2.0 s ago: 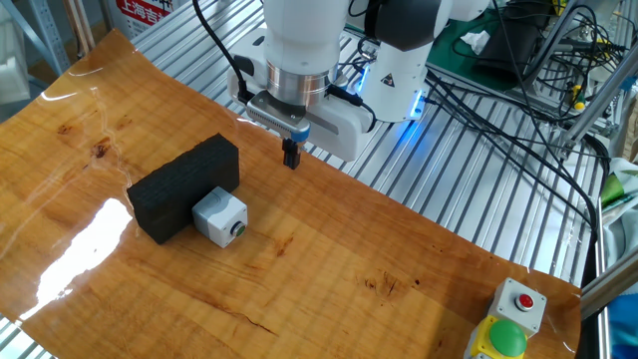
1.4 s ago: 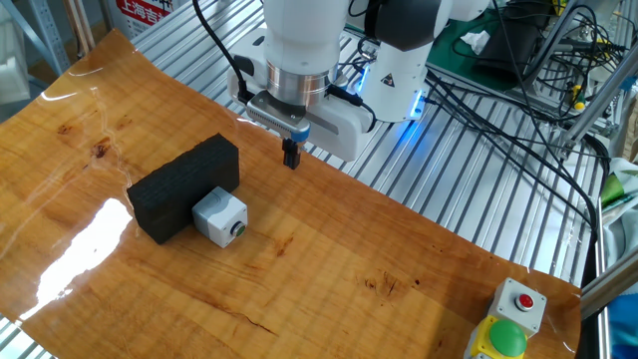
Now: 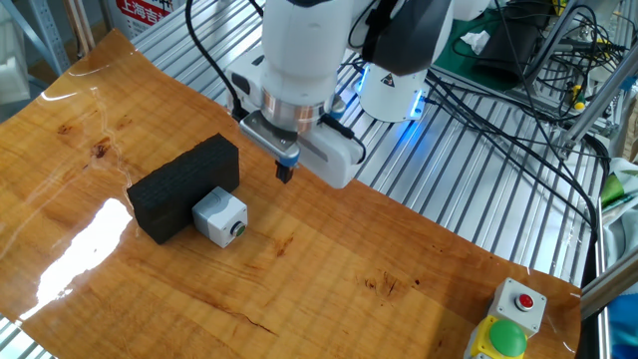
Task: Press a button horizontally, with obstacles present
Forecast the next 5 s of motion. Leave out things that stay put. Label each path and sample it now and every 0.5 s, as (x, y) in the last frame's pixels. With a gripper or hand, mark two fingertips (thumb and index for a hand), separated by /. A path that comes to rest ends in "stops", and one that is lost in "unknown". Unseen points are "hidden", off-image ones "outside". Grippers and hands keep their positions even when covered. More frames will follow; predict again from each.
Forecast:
human hand: outside outside outside (385, 282)/(369, 259) (307, 221)/(286, 198) (264, 197)/(239, 172) (234, 201)/(207, 189) (237, 211)/(214, 201) stops
gripper: (285, 177)/(285, 177) (284, 179)/(284, 179) (284, 179)/(284, 179) (282, 181)/(282, 181) (274, 196)/(274, 196) (269, 212)/(269, 212) (268, 223)/(268, 223) (262, 238)/(262, 238) (259, 240)/(259, 240) (257, 245)/(257, 245) (257, 246)/(257, 246)

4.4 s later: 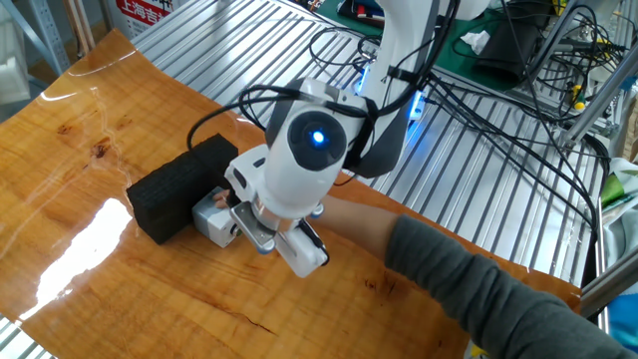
gripper: (259, 243)/(259, 243) (257, 246)/(257, 246) (256, 246)/(256, 246) (254, 244)/(254, 244) (252, 243)/(252, 243) (250, 241)/(250, 241) (252, 237)/(252, 237) (251, 235)/(251, 235) (247, 232)/(247, 232) stops

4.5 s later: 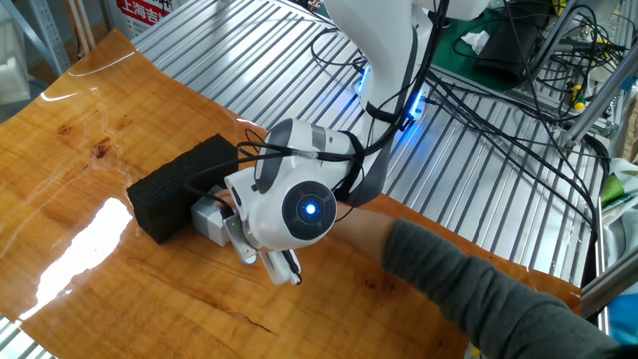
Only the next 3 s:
human hand: (236, 211)/(214, 203) (236, 211)/(214, 203) (236, 211)/(214, 203) (236, 211)/(214, 203) (236, 211)/(214, 203) (240, 211)/(214, 203) (302, 259)/(283, 248)
gripper: (245, 232)/(245, 232) (244, 231)/(244, 231) (250, 230)/(250, 230) (253, 233)/(253, 233) (260, 236)/(260, 236) (271, 237)/(271, 237) (275, 230)/(275, 230)

